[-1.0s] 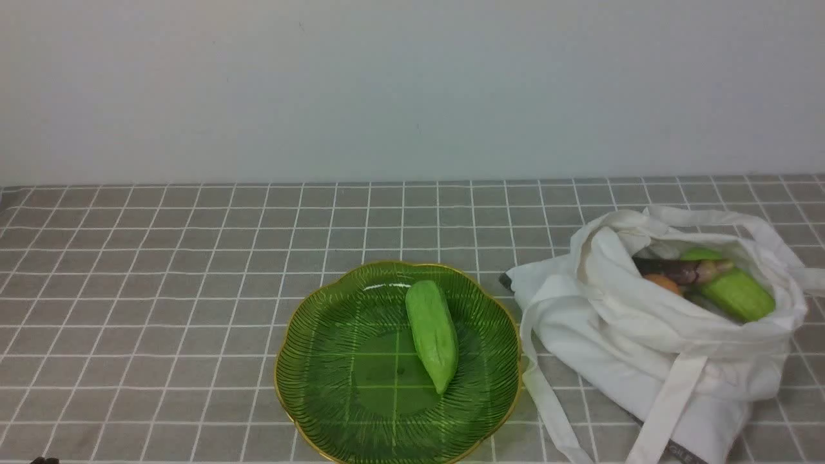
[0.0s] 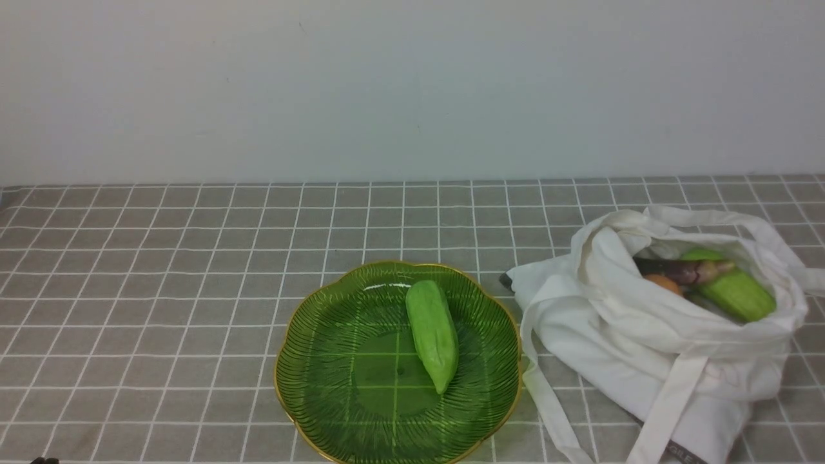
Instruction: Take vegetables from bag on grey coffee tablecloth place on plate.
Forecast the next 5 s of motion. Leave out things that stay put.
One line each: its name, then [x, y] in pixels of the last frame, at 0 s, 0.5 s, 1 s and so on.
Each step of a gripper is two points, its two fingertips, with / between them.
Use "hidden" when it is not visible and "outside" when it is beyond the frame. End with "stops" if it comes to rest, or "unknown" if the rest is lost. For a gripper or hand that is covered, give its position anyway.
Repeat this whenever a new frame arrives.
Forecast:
purple eggplant: [674, 271] [674, 271] [674, 271] [674, 271] [673, 271] [673, 275] [675, 282] [677, 289] [676, 288] [674, 284] [663, 270]
white cloth tote bag: [666, 329] [666, 329] [666, 329] [666, 329] [666, 329] [666, 328] [666, 328] [665, 327] [665, 327] [663, 326] [649, 313]
robot's right gripper: outside outside outside [713, 264]/[714, 264] [714, 277]/[717, 277] [700, 267]/[748, 262] [684, 267]/[739, 263] [711, 287]/[716, 286] [682, 283]/[692, 278] [658, 310]/[688, 273] [660, 266]/[679, 251]

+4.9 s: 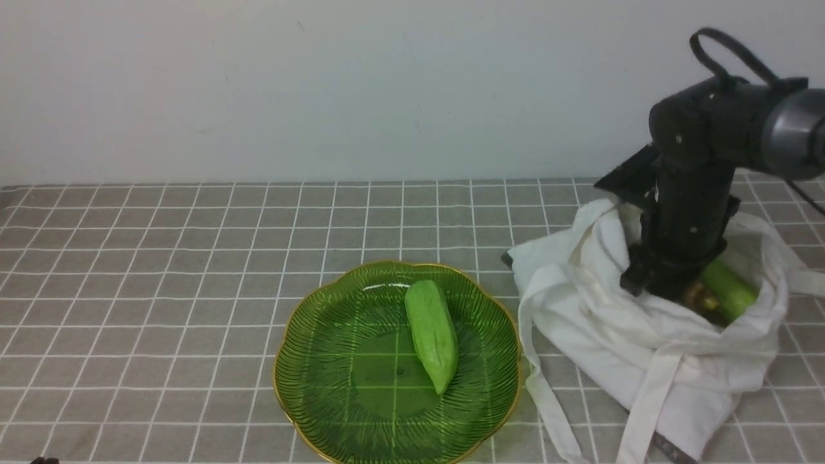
purple eggplant: [666, 276] [652, 247] [637, 217] [538, 254] [393, 353] [377, 383] stops
white cloth tote bag: [657, 320] [616, 285] [574, 250] [549, 229] stops
green gourd: [719, 284] hidden hidden hidden hidden [617, 198] stops
robot's right gripper: [663, 297]/[680, 281] [655, 218]/[679, 206] [725, 301]/[751, 295] [516, 293]/[538, 280] [402, 377]/[449, 353] [529, 149]/[534, 147] outside outside outside outside outside

